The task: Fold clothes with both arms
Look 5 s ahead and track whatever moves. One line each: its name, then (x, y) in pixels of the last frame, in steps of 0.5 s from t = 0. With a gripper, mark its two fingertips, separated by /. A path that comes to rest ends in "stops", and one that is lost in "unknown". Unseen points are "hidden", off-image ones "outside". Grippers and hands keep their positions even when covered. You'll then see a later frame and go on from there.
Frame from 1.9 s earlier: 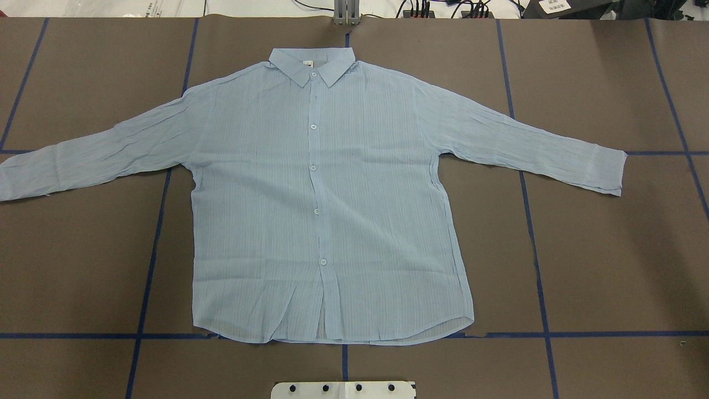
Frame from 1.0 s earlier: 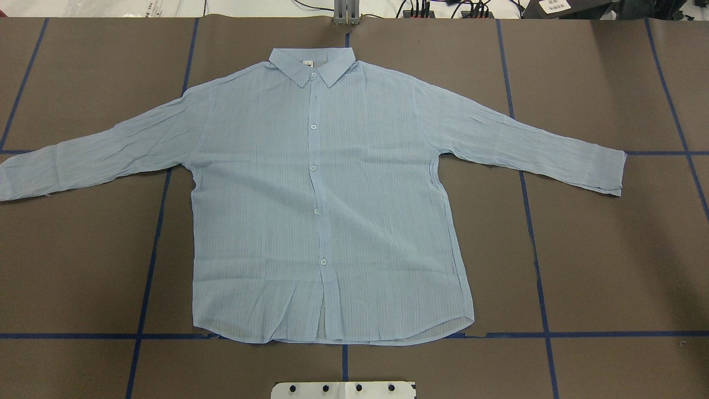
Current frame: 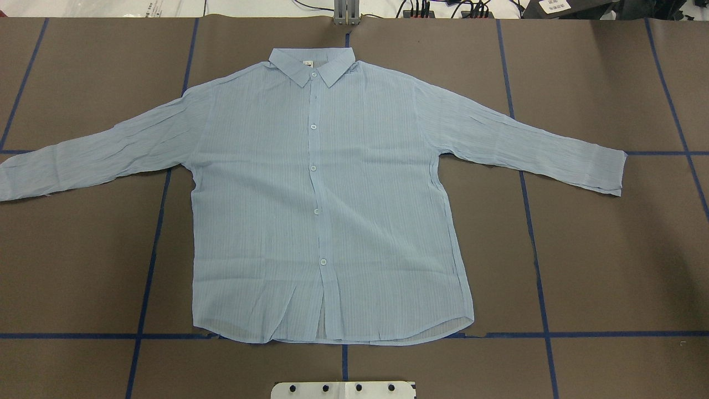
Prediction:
light blue button-up shirt: (319, 193) (319, 193) (319, 193) (319, 193) (319, 193) (319, 193) (319, 193) (314, 193) (309, 193) (301, 195) (298, 197)
robot's right gripper: outside (630, 142)/(669, 147) (608, 164)/(644, 168) (605, 168)/(635, 171) (603, 169)/(630, 172) (605, 171)/(623, 172) (612, 170)/(612, 170) (583, 136)/(583, 136) (487, 70)/(487, 70) (362, 80)/(362, 80) (287, 108)/(287, 108)

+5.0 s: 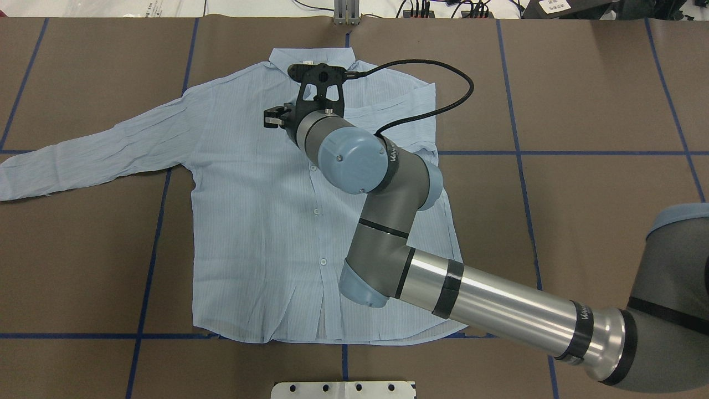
robot's left gripper: outside outside outside outside outside outside outside outside/(12, 192) outside/(16, 198) stops
robot's right gripper: (288, 108)/(288, 108) (259, 124)/(260, 124) (249, 122)/(288, 124) (333, 78)/(378, 85) (447, 50)/(491, 53) (530, 48)/(574, 46) (550, 58)/(593, 56) (554, 60)/(598, 58) stops

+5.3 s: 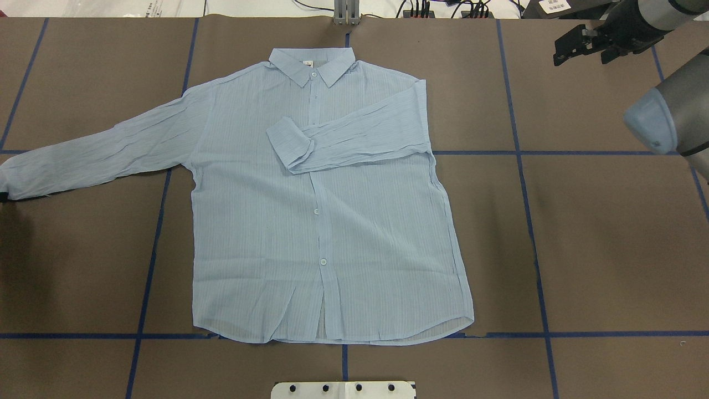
light blue button-up shirt: (298, 197) (301, 197) (305, 197) (312, 198) (318, 200) (322, 201) stops
robot's left gripper: (5, 196)/(7, 197) (18, 184)/(18, 185) (69, 146)/(70, 147) (152, 91)/(153, 91) (269, 87)/(269, 87) (346, 111)/(348, 110) (367, 154)/(386, 152) (335, 167)/(372, 173) (264, 189)/(301, 197) (207, 234)/(247, 240) (183, 281)/(224, 284)
robot's right gripper: (555, 62)/(599, 60) (555, 62)/(599, 60) (555, 62)/(599, 60) (555, 62)/(599, 60) (554, 62)/(598, 60) (554, 62)/(598, 60) (553, 62)/(597, 61) (537, 76)/(580, 75) (496, 139)/(541, 143) (489, 203)/(535, 210) (485, 217)/(531, 224)

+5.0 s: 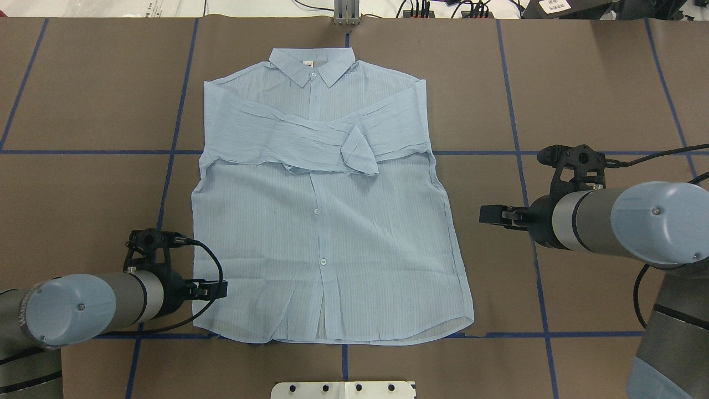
robot's left gripper: (183, 281)/(224, 284) (181, 303)/(219, 306) (197, 311)/(211, 312) (197, 312)/(208, 313) (197, 316)/(209, 317) (201, 317)/(207, 318) (209, 315)/(209, 315) (217, 314)/(218, 314) (218, 310)/(218, 310) stops
robot's right gripper: (485, 217)/(531, 224) (484, 219)/(530, 226) (483, 219)/(529, 226) (482, 221)/(528, 228) (482, 222)/(528, 228) (480, 225)/(526, 232) (469, 240)/(515, 246) (450, 276)/(490, 283) (455, 295)/(483, 299) (463, 304)/(488, 307) (462, 315)/(482, 318)

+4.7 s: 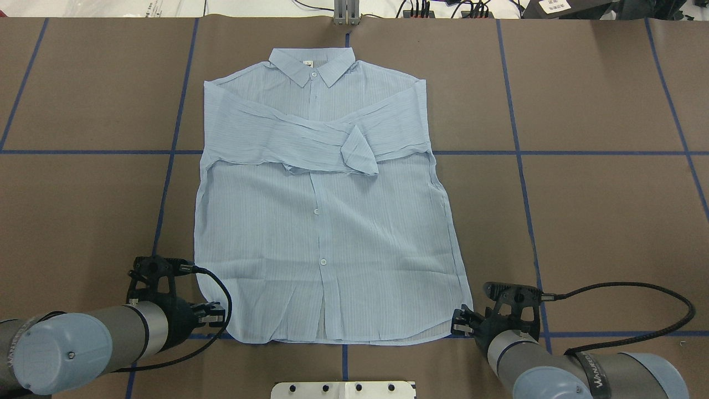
light blue button-up shirt: (327, 203) (327, 203) (327, 203) (327, 203) (327, 203) (335, 226) (342, 250) (341, 236) (338, 186) stops
robot's left gripper: (218, 307)/(218, 307) (218, 306)/(218, 306) (217, 306)/(217, 306) (217, 306)/(218, 306) (219, 306)/(219, 306) (217, 318)/(217, 318) (178, 343)/(178, 343) (206, 259)/(206, 259) (215, 167)/(215, 167) (227, 139)/(227, 139) (225, 136)/(225, 136)
robot's right gripper: (463, 309)/(486, 311) (462, 318)/(480, 320) (466, 320)/(474, 321) (468, 317)/(474, 318) (469, 313)/(469, 313) (495, 320)/(495, 320) (523, 332)/(524, 332) (514, 260)/(515, 260) (473, 162)/(474, 163) (457, 137)/(457, 137) (455, 134)/(455, 134)

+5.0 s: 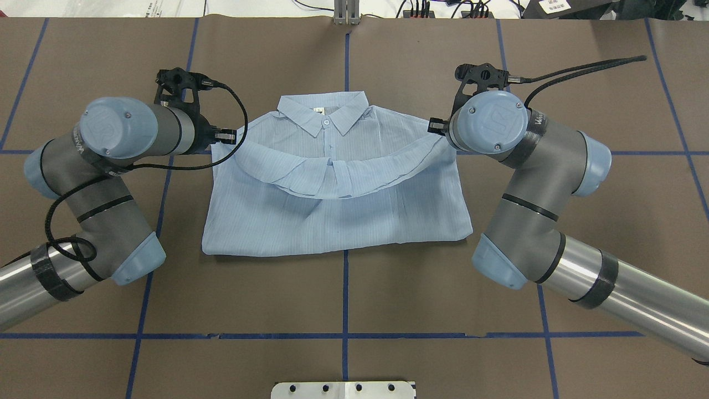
light blue button-up shirt: (337, 181) (335, 178) (332, 172) (334, 173) (335, 174) (335, 174) (335, 174) (334, 174) (327, 173) (289, 169) (264, 154)
robot's left gripper: (225, 136)/(225, 136) (213, 124)/(213, 124) (204, 113)/(204, 113) (194, 110)/(217, 116) (179, 135)/(217, 147) (189, 209)/(227, 218) (201, 228)/(233, 233) (220, 227)/(235, 230) (204, 211)/(205, 211) (152, 140)/(153, 141) (162, 77)/(163, 77)
robot's right gripper: (455, 133)/(455, 134) (460, 128)/(460, 128) (467, 120)/(467, 120) (450, 116)/(470, 120) (436, 114)/(477, 119) (436, 114)/(477, 120) (436, 114)/(477, 120) (436, 115)/(476, 120) (434, 115)/(475, 120) (429, 113)/(470, 119) (423, 112)/(464, 118)

